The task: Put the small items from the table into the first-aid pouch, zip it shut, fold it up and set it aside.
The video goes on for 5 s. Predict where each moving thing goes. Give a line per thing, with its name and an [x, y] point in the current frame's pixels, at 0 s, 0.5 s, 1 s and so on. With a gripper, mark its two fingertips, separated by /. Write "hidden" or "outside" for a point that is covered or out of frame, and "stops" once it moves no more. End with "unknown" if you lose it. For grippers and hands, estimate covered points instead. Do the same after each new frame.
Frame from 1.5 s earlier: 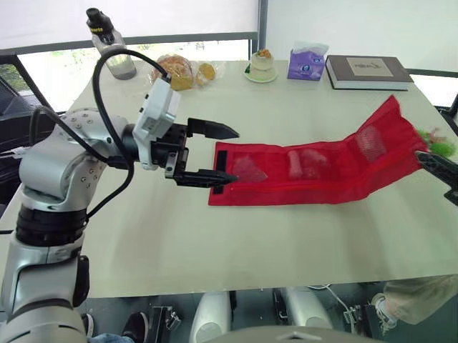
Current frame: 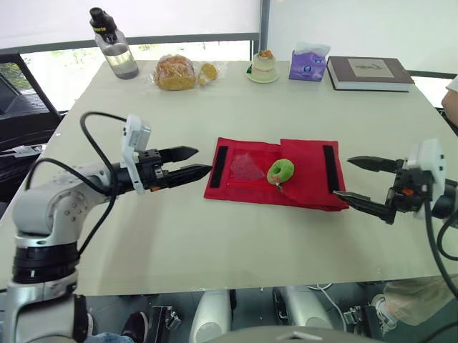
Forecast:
red first-aid pouch: [278, 174] [286, 174] [294, 175] [300, 175] [302, 175] [304, 175] [295, 176] [255, 175] [236, 172] [255, 168] [282, 164]
green plush donut keychain: [281, 172] [289, 172] [296, 172] [302, 173] [304, 174] [306, 174] [298, 177] [262, 178] [248, 183] [263, 187] [281, 189]
left gripper: [198, 151]/[212, 168] [211, 161]/[221, 164] [223, 172]/[231, 161] [234, 177]/[240, 160] [243, 176]/[249, 165] [253, 175]/[257, 169] [248, 178]/[251, 175] [212, 174]/[216, 171] [201, 165]/[204, 163] [242, 155]/[245, 153] [294, 149]/[297, 146]
right gripper: [347, 160]/[333, 191] [342, 150]/[331, 184] [337, 139]/[328, 176] [334, 133]/[327, 172] [335, 134]/[326, 172] [336, 135]/[325, 173] [336, 135]/[325, 173] [322, 143]/[313, 176] [285, 165]/[281, 178] [270, 176]/[269, 178] [281, 176]/[280, 179]

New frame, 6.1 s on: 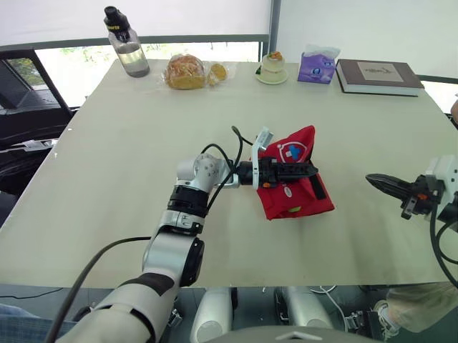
left gripper: [316, 171]/[318, 170] [313, 177]/[316, 176] [310, 184]/[314, 182] [309, 179]/[314, 175] [322, 165]/[326, 162] [330, 189]/[333, 187] [336, 224]/[339, 223] [332, 161]/[335, 159] [276, 138]/[279, 137] [239, 132]/[247, 149] [209, 130]/[222, 161]
right gripper: [366, 176]/[366, 178] [367, 177]/[364, 183] [371, 172]/[359, 192] [369, 173]/[356, 197] [370, 175]/[357, 200] [370, 175]/[356, 201] [369, 176]/[356, 202] [370, 174]/[356, 199] [370, 174]/[356, 199] [351, 162]/[338, 184] [329, 159]/[320, 175]

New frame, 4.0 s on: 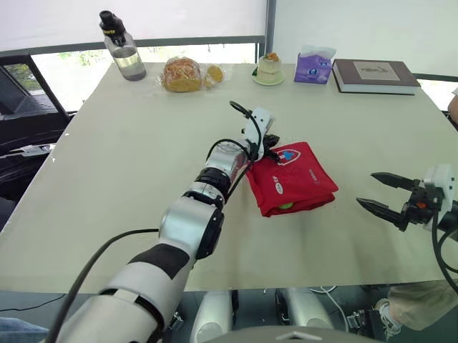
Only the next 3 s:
red first-aid pouch: [292, 179] [292, 179] [291, 179] [293, 169] [331, 126] [362, 118] [367, 119]
left gripper: [276, 138]/[279, 137] [239, 132]/[247, 149] [209, 130]/[222, 161] [209, 131]/[223, 167] [209, 102]/[229, 136] [213, 90]/[237, 116] [195, 134]/[220, 151]
right gripper: [370, 174]/[356, 199] [351, 162]/[338, 184] [329, 159]/[320, 175] [306, 177]/[310, 179] [335, 137]/[337, 140] [357, 125]/[354, 129] [345, 144]/[342, 146]

